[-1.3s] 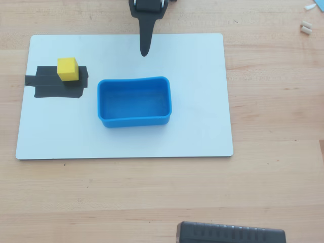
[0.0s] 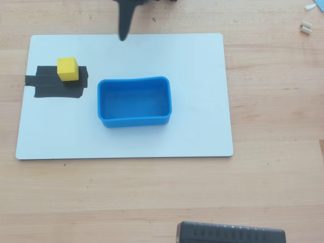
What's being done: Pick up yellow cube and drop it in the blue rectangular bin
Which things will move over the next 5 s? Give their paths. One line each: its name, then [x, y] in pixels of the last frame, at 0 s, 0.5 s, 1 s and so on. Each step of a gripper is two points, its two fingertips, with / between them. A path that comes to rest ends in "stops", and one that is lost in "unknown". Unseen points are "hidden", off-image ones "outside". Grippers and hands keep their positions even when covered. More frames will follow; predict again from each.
yellow cube: [68, 69] [68, 69] [68, 69] [68, 69] [68, 69] [76, 70] [98, 75] [119, 81] [132, 86] [133, 94] [134, 100]
gripper: [120, 40]/[120, 40] [84, 44]/[84, 44] [69, 50]/[66, 58] [67, 53]/[58, 82] [78, 58]/[72, 85] [79, 59]/[76, 74] [86, 56]/[82, 72] [139, 65]/[138, 81] [145, 81]/[144, 97] [147, 75]/[147, 96] [144, 45]/[144, 45]

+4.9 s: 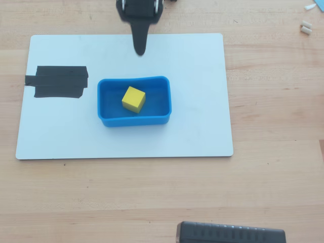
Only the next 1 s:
gripper: [142, 50]/[141, 51] [149, 47]/[149, 47] [146, 53]/[146, 53]

